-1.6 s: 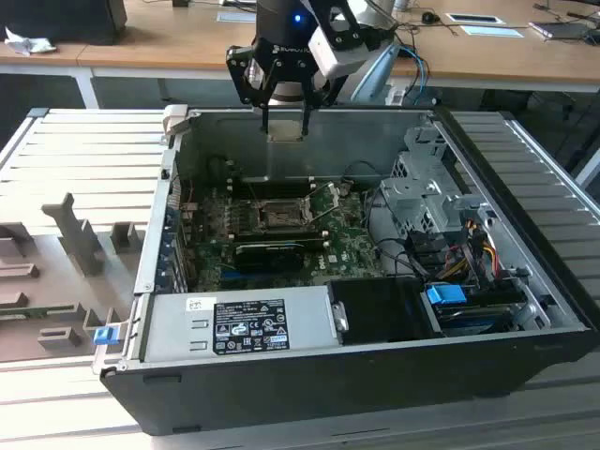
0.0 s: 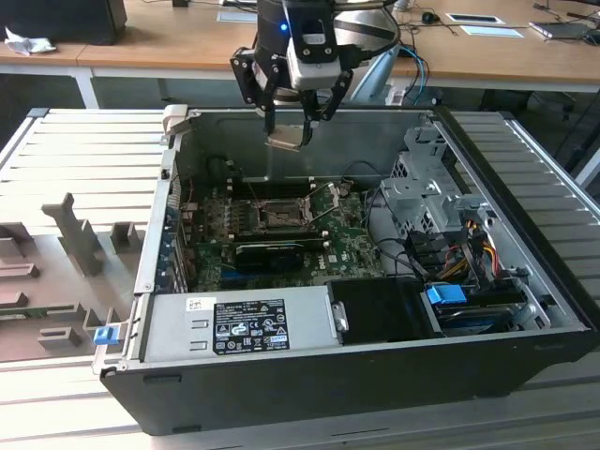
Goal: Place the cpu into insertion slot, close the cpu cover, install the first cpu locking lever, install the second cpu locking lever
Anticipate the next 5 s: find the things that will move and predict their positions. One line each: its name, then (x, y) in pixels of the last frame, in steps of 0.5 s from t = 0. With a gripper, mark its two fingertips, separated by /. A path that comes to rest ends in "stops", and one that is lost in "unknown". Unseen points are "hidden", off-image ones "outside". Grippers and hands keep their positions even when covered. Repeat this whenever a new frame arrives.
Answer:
gripper: (306, 151)/(274, 144) (306, 153)/(275, 145) (307, 154)/(275, 146) (307, 156)/(276, 147) (307, 158)/(277, 147) (307, 159)/(278, 148) stops

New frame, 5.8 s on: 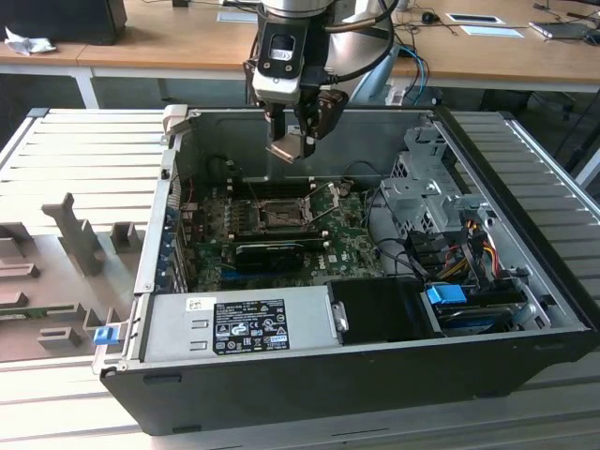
silver square CPU: (288, 148) (288, 149) (289, 149) (289, 149) (289, 150) (289, 151) (289, 152) (289, 155) (289, 157) (289, 160) (289, 162)
gripper: (307, 164)/(282, 150) (307, 165)/(282, 151) (307, 166)/(283, 151) (307, 167)/(283, 152) (307, 168)/(284, 152) (307, 168)/(285, 152) (307, 169)/(285, 153) (307, 171)/(287, 153) (306, 174)/(288, 157) (306, 179)/(288, 161) (306, 182)/(287, 164)

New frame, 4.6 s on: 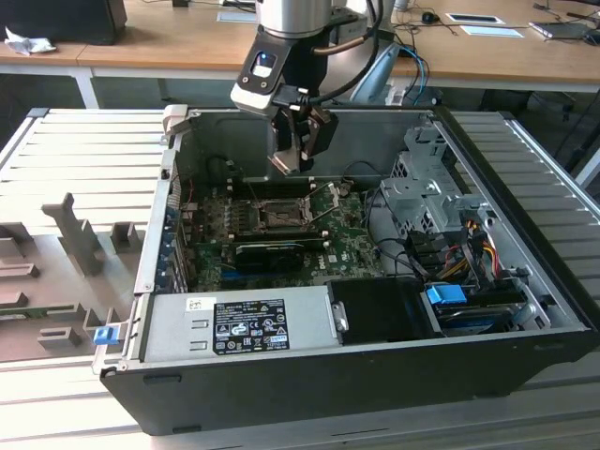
silver square CPU: (289, 160) (289, 163) (289, 165) (289, 167) (289, 168) (289, 169) (290, 170) (289, 171) (289, 172) (290, 175) (288, 181)
gripper: (306, 180)/(288, 162) (306, 182)/(287, 165) (306, 184)/(287, 166) (306, 185)/(287, 167) (306, 186)/(287, 168) (306, 187)/(287, 169) (305, 188)/(287, 170) (305, 189)/(287, 171) (305, 191)/(287, 173) (305, 195)/(287, 177) (304, 200)/(286, 182)

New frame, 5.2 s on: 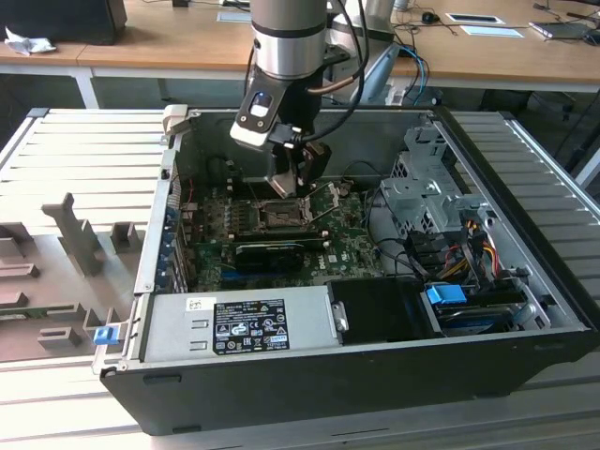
silver square CPU: (287, 184) (287, 186) (287, 189) (287, 193) (288, 197) (288, 200) (288, 202) (288, 202) (289, 205) stops
gripper: (303, 202)/(286, 184) (303, 206)/(286, 187) (302, 208)/(286, 189) (301, 212)/(287, 192) (300, 217)/(290, 197) (299, 221)/(292, 200) (299, 222)/(292, 201) (298, 223)/(293, 202) (296, 225)/(296, 204) stops

